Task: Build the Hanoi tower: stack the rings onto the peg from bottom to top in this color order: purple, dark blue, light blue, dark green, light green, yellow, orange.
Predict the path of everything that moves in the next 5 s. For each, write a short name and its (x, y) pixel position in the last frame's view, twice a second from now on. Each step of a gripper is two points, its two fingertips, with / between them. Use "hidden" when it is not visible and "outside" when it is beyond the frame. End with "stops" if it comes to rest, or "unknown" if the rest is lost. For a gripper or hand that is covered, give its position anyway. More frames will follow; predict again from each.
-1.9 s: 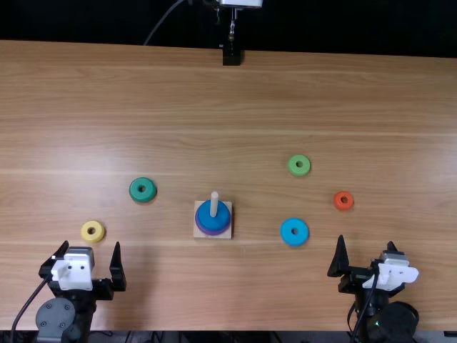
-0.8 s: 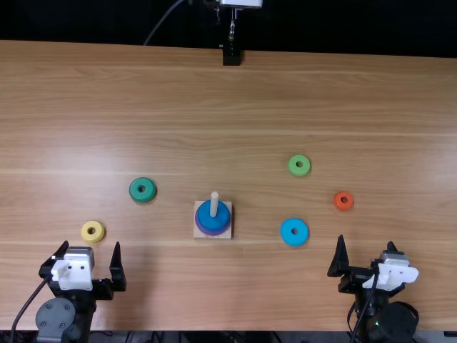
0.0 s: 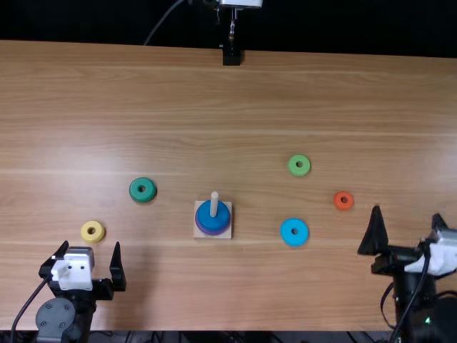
robot's right gripper: (377, 206)/(435, 212) (316, 189)/(366, 188) (276, 205)/(320, 204) (269, 216)/(311, 214) (270, 228)/(312, 226) (272, 240)/(312, 238) (270, 233)/(310, 231) (272, 232)/(307, 231) (277, 233)/(304, 232) (277, 224)/(307, 221) (253, 206)/(286, 199)

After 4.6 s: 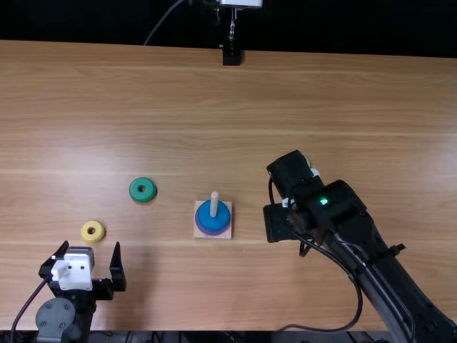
light blue ring: hidden hidden hidden hidden (217, 202) (215, 203) (212, 209) stops
robot's right gripper: (270, 224)/(301, 220) (245, 206)/(277, 198) (213, 196)/(245, 187) (201, 198)/(233, 189) (199, 198)/(230, 188) (198, 199)/(229, 189) (194, 202)/(230, 191) (176, 178)/(221, 166) (260, 130)/(308, 129) (340, 168)/(389, 175) (349, 217)/(401, 221)

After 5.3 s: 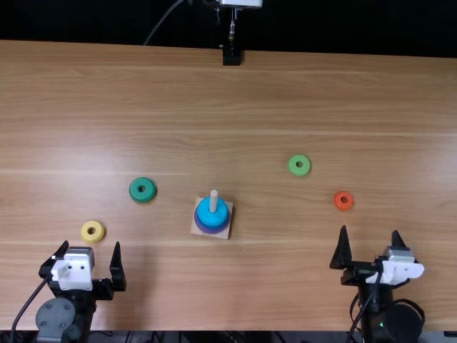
robot's left gripper: (71, 242)/(119, 243) (71, 242)/(119, 243) (71, 242)/(119, 243) (71, 242)/(119, 243) (70, 242)/(118, 243) (71, 242)/(119, 243) (69, 226)/(120, 230) (90, 204)/(136, 208) (114, 190)/(157, 195) (117, 194)/(159, 201) (121, 190)/(161, 197)
robot's right gripper: (344, 226)/(394, 229) (338, 232)/(385, 234) (337, 237)/(385, 240) stops

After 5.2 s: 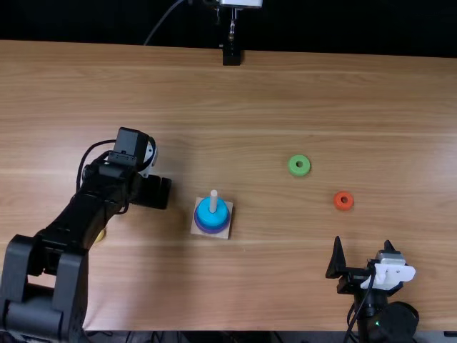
robot's left gripper: (123, 188)/(163, 194) (128, 182)/(162, 187) (125, 182)/(154, 186) (118, 185)/(155, 189) (117, 185)/(156, 190) (116, 185)/(156, 190) (116, 186)/(156, 191) (115, 196)/(155, 200) (115, 194)/(155, 199) (116, 189)/(156, 194) (124, 190)/(149, 193)

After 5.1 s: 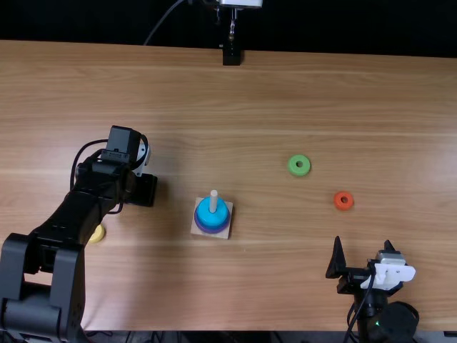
robot's left gripper: (124, 190)/(149, 193) (120, 187)/(147, 190) (136, 177)/(164, 182) (166, 174)/(194, 184) (184, 183)/(211, 195) (194, 186)/(221, 199) (201, 190)/(228, 203) (202, 190)/(233, 205) (198, 182)/(237, 201) (147, 124)/(196, 138) (58, 131)/(115, 130)

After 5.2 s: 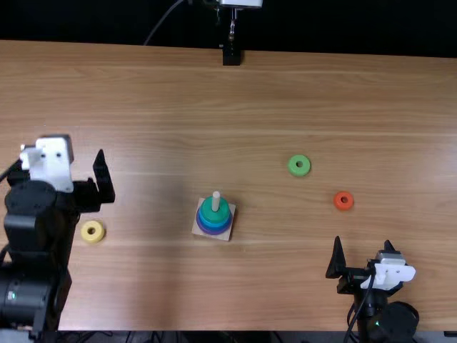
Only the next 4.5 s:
robot's left gripper: (45, 155)/(103, 152) (60, 217)/(112, 217) (73, 237)/(120, 237) (69, 237)/(117, 237) (71, 241)/(118, 241) stops
robot's right gripper: (337, 237)/(385, 240) (337, 238)/(385, 240) (337, 237)/(385, 240) (337, 238)/(385, 240) (337, 238)/(385, 240) (337, 238)/(385, 240) (337, 238)/(385, 240) (351, 231)/(403, 235) (357, 183)/(415, 183) (327, 141)/(375, 147)

